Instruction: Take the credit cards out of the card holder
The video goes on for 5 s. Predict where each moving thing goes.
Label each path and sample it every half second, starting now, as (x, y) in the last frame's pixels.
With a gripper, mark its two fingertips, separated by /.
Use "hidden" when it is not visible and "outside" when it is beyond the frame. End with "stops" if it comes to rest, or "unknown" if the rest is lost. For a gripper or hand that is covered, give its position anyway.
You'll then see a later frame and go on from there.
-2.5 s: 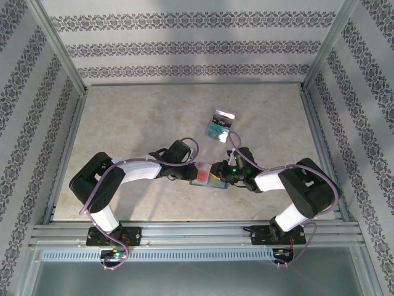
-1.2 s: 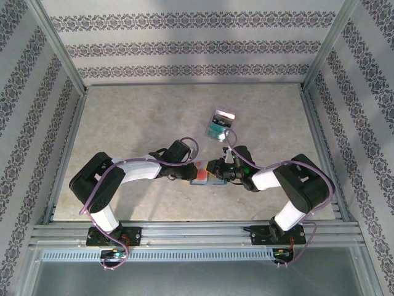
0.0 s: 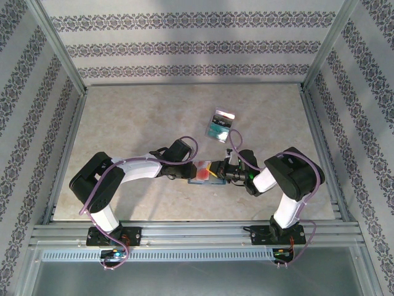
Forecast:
red and white card: (203, 171) (206, 171) (209, 172) (211, 171) (215, 165) (217, 173) (215, 174) (217, 165) (223, 141) hidden (225, 113)
robot's left gripper: (190, 174)/(194, 174) (189, 172)/(192, 173) (188, 173)/(191, 173) (184, 173)/(190, 173) (183, 168)/(191, 169) (183, 168)/(191, 168) (182, 168)/(190, 169) (181, 168)/(189, 169) (173, 164)/(193, 165) (167, 159)/(188, 160) (161, 156)/(182, 157)
robot's right gripper: (207, 168)/(207, 168) (209, 168)/(209, 168) (212, 168)/(212, 169) (214, 168)/(214, 168) (217, 162)/(217, 162) (219, 169)/(219, 169) (214, 170)/(215, 170) (213, 171)/(214, 171) (220, 142)/(220, 142) (220, 120)/(220, 120) (222, 108)/(222, 108)

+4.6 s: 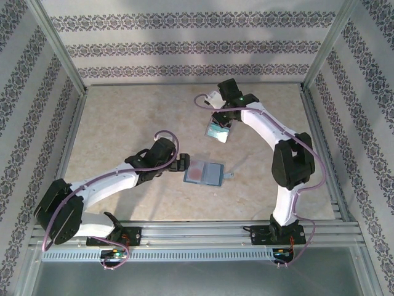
robot's left gripper: (164, 158)/(185, 159) (160, 156)/(182, 157) (158, 154)/(180, 154) (155, 153)/(177, 153) (153, 150)/(175, 150) (152, 150)/(174, 149) (152, 150)/(174, 149) (153, 150)/(174, 149) (153, 150)/(174, 149) (153, 149)/(175, 148) (145, 151)/(167, 148)
robot's right gripper: (219, 117)/(219, 116) (222, 109)/(222, 109) (223, 108)/(223, 108) (223, 111)/(223, 111) (224, 113)/(225, 113) (224, 116)/(224, 116) (223, 116)/(224, 116) (222, 121)/(222, 121) (220, 120)/(223, 117) (220, 108)/(227, 104) (203, 144)/(214, 138)

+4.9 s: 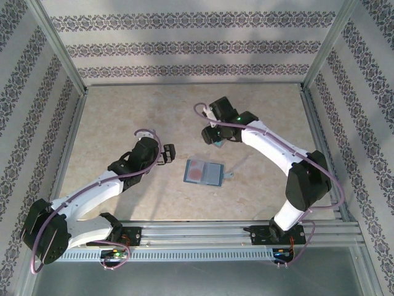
blue card holder: (204, 173) (204, 173) (204, 173) (203, 172) (199, 177) (198, 181) stops
red and white card: (196, 171) (196, 171) (196, 171) (194, 171) (190, 176) (189, 180) stops
robot's left gripper: (149, 150)/(170, 148) (138, 154)/(159, 150) (135, 155)/(156, 150) (136, 156)/(157, 151) (136, 156)/(157, 151) (138, 156)/(159, 151) (138, 156)/(159, 151) (139, 154)/(160, 150) (144, 156)/(161, 153) (169, 168)/(177, 169) (180, 173)/(182, 173)
robot's right gripper: (207, 136)/(217, 131) (190, 167)/(203, 160) (189, 170)/(204, 165) (191, 171)/(202, 168) (192, 175)/(198, 174) (193, 178)/(200, 177) (199, 177)/(207, 175) (208, 178)/(216, 176) (224, 174)/(231, 174) (208, 173)/(215, 173) (199, 176)/(203, 176)

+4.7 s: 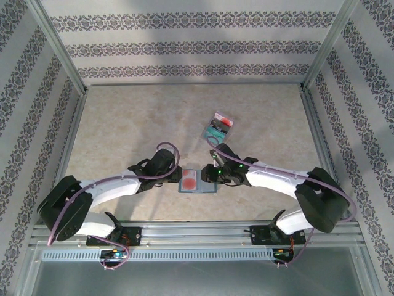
robot's left gripper: (176, 172)/(180, 172) (182, 173)/(183, 173) (184, 174)/(184, 174) (185, 175)/(185, 175) (185, 175)/(185, 175) (184, 175)/(184, 175) (183, 175)/(185, 175) (183, 175)/(184, 175) (183, 175)/(184, 175) (183, 172)/(185, 172) (187, 175)/(188, 176)
robot's right gripper: (203, 176)/(208, 177) (197, 176)/(202, 177) (196, 177)/(200, 178) (194, 177)/(197, 178) (192, 177)/(195, 178) (193, 176)/(194, 177) (195, 175)/(195, 175) (193, 172)/(194, 173) (197, 173)/(197, 173) stops

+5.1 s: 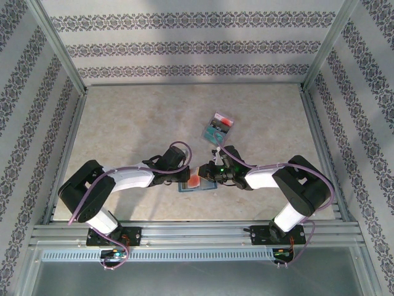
red and white card: (193, 178) (194, 177) (202, 172) (210, 163) (217, 134) (222, 120) (222, 117) (222, 116) (222, 117) stops
robot's left gripper: (188, 175)/(189, 175) (188, 175)/(188, 175) (187, 174)/(187, 174) (186, 170)/(188, 171) (177, 159)/(194, 162) (164, 157)/(185, 159) (155, 157)/(177, 158) (153, 156)/(175, 157) stops
robot's right gripper: (197, 174)/(198, 174) (197, 174)/(197, 174) (204, 173)/(204, 173) (213, 161)/(213, 161) (220, 128)/(220, 128) (220, 119)/(220, 118) (219, 116)/(219, 116) (219, 114)/(220, 114) (222, 115)/(222, 115) stops

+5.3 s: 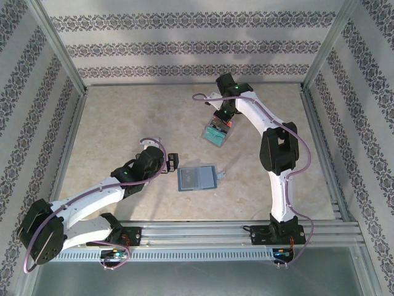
robot's left gripper: (151, 155)/(173, 156) (152, 156)/(174, 156) (151, 156)/(173, 156) (151, 156)/(173, 156) (149, 157)/(170, 157) (140, 162)/(161, 157) (134, 168)/(153, 160) (134, 169)/(153, 160) (134, 169)/(153, 160) (138, 165)/(158, 158) (144, 162)/(162, 157)
robot's right gripper: (223, 118)/(223, 118) (223, 119)/(223, 119) (223, 120)/(224, 118) (222, 120)/(225, 117) (214, 128)/(226, 122) (196, 162)/(209, 155) (186, 179)/(198, 174) (183, 183)/(196, 177) (184, 183)/(195, 178) (189, 180)/(197, 176) (199, 175)/(208, 172)

